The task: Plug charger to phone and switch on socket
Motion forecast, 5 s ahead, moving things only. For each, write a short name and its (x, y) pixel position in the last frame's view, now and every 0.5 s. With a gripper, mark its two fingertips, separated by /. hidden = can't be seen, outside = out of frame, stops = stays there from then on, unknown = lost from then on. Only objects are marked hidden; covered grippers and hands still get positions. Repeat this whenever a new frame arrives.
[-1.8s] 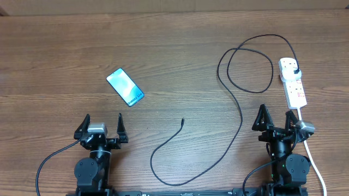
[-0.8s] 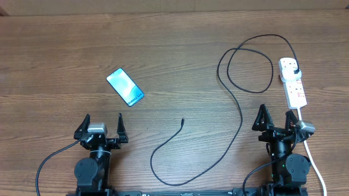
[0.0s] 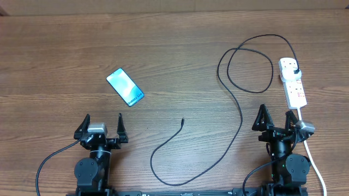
robot's left gripper: (90, 115)/(120, 114) (90, 115)/(120, 114) (90, 115)/(120, 114) (90, 115)/(120, 114) (90, 115)/(120, 114) (90, 115)/(120, 114) (90, 115)/(120, 114) (90, 115)/(120, 115) (92, 116)/(122, 116) (90, 114)/(120, 114) (91, 103)/(121, 103)

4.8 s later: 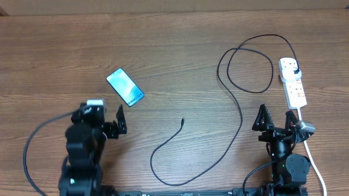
robot's left gripper: (91, 107)/(121, 107) (94, 102)/(123, 102) (99, 101)/(127, 102) (101, 100)/(128, 98) (102, 100)/(128, 91) (102, 102)/(127, 91) (101, 106)/(123, 90) (109, 114)/(129, 95) (115, 109)/(135, 92) (116, 97)/(136, 79) (120, 97)/(139, 81)

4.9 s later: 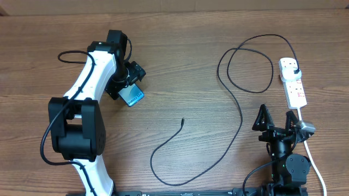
robot's left gripper: (120, 97)/(139, 80) (118, 97)/(136, 80) (114, 96)/(131, 78) (118, 94)/(135, 78) (116, 94)/(134, 79) (118, 93)/(137, 78) (117, 95)/(136, 81) (113, 87)/(135, 73) (115, 91)/(135, 76) (117, 94)/(134, 76) (116, 99)/(134, 82)

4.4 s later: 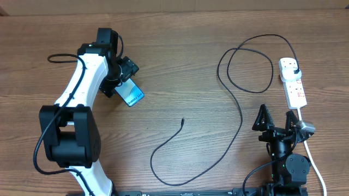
robot's left gripper: (115, 92)/(133, 74) (117, 99)/(135, 81) (117, 97)/(135, 79) (119, 99)/(137, 83) (119, 98)/(137, 82) (119, 97)/(136, 81) (118, 97)/(135, 81) (117, 97)/(135, 81) (116, 96)/(134, 80) (118, 98)/(135, 81) (119, 98)/(135, 82)

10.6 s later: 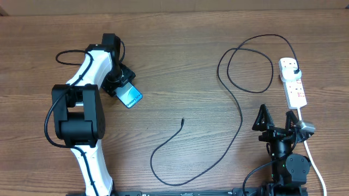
blue-screen smartphone: (123, 89) (123, 89) (124, 89) (129, 85) (137, 81) (144, 73) (151, 65) (154, 60) stops
robot's left gripper: (117, 95)/(129, 83) (117, 95)/(130, 83) (117, 94)/(130, 83) (121, 90)/(134, 78) (135, 84)/(146, 70) (145, 75)/(151, 57) (152, 69)/(154, 49) (154, 67)/(154, 47) (154, 65)/(153, 44) stops

